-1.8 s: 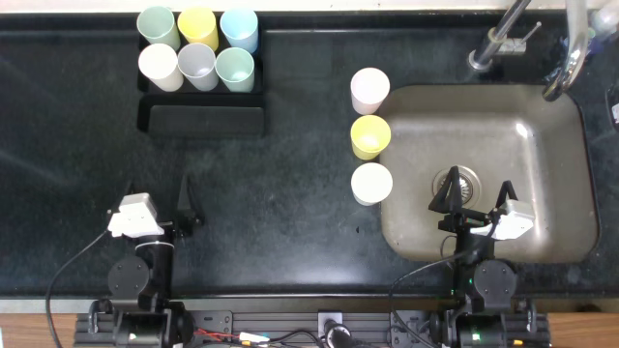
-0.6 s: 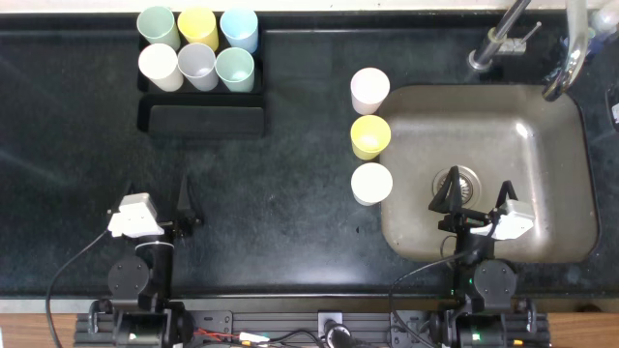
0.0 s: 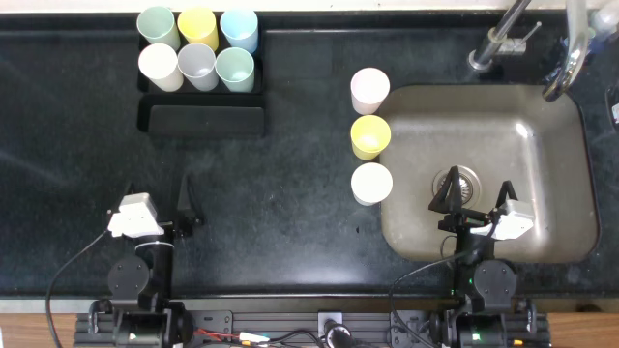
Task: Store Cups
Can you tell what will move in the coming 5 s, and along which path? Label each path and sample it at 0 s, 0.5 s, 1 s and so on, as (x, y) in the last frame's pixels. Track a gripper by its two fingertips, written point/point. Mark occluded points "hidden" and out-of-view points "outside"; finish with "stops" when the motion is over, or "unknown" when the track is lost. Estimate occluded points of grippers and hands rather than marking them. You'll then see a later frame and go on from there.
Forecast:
pink cup: (369, 91) (369, 91) (369, 91) (369, 91) (369, 91) (368, 90) (366, 88) (270, 93) (174, 99) (152, 93) (154, 90)
robot's left gripper: (131, 180)/(182, 173) (155, 129)/(205, 125) (329, 22)/(378, 25) (326, 55)/(374, 58) (326, 68)/(371, 68) (325, 74)/(371, 74) (349, 79)/(350, 79) (226, 23)/(227, 23) (138, 89)/(139, 88) (123, 93)/(123, 92) (129, 92)/(129, 91)

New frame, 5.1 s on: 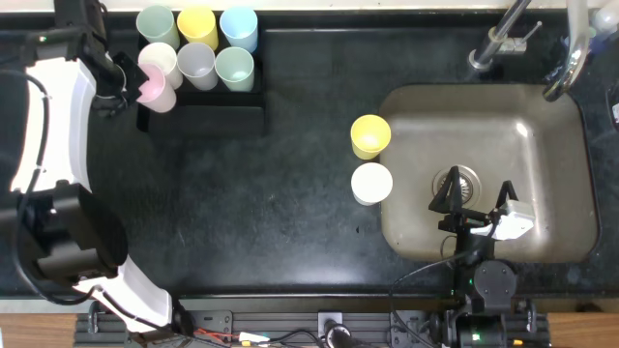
pink cup: (155, 89) (160, 101) (161, 106) stops
yellow cup: (370, 137) (370, 137) hidden hidden hidden (370, 137) (370, 137) (289, 112) (217, 92) (191, 93) (195, 99)
robot's left gripper: (130, 94)/(130, 93) (136, 106)/(137, 106) (134, 121)/(146, 109) (137, 99)/(179, 68) (333, 126)/(382, 135) (319, 129)/(365, 133) (332, 133)/(354, 134) (338, 127)/(338, 127) (177, 100)/(177, 100) (165, 98)/(165, 98) (172, 102)/(172, 102)

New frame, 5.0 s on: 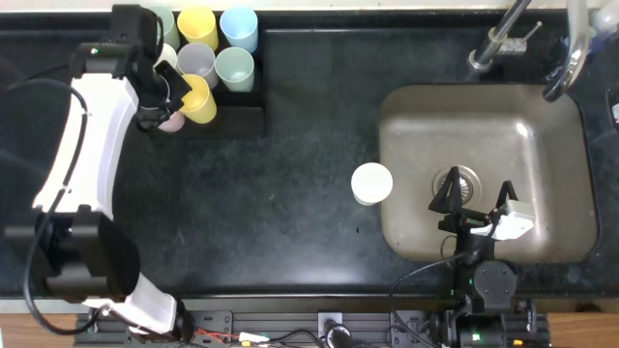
robot's left gripper: (172, 102)/(172, 102) (176, 103)/(177, 102) (169, 112)/(187, 95) (163, 117)/(191, 90) (162, 115)/(191, 87) (135, 135)/(177, 99) (130, 164)/(178, 156) (148, 175)/(201, 179) stops
robot's right gripper: (458, 170)/(509, 183) (458, 170)/(509, 183) (458, 170)/(509, 183) (458, 170)/(509, 183) (458, 170)/(509, 183) (458, 170)/(509, 183) (458, 170)/(509, 183) (458, 170)/(509, 183) (458, 170)/(509, 183) (458, 170)/(509, 183) (446, 174)/(496, 184)

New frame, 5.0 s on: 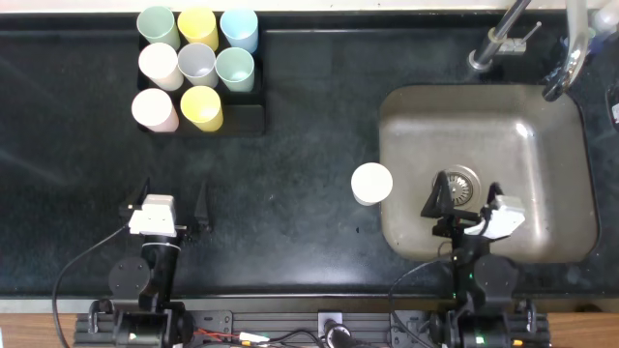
white cup: (371, 184) (371, 184) (371, 184) (371, 184) (368, 182) (361, 178) (354, 174) (327, 157) (271, 120) (239, 99) (243, 103)
robot's right gripper: (446, 174)/(496, 184) (468, 151)/(533, 165) (394, 178)/(445, 161) (379, 181)/(423, 159) (375, 177)/(414, 155) (380, 180)/(414, 161) (383, 173)/(384, 173) (350, 103)/(350, 103) (265, 75)/(265, 75) (265, 90)/(265, 90) (266, 96)/(266, 96)

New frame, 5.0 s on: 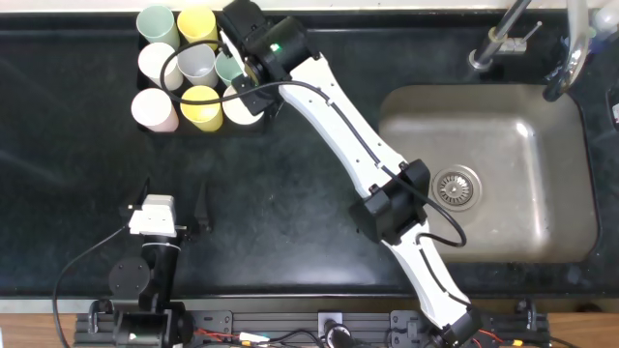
robot's right gripper: (266, 96)/(266, 96) (266, 96)/(266, 96) (270, 104)/(270, 104) (258, 117)/(283, 96) (262, 101)/(301, 75) (379, 53)/(447, 38) (476, 142)/(541, 152) (438, 179)/(501, 171) (425, 180)/(482, 170) stops

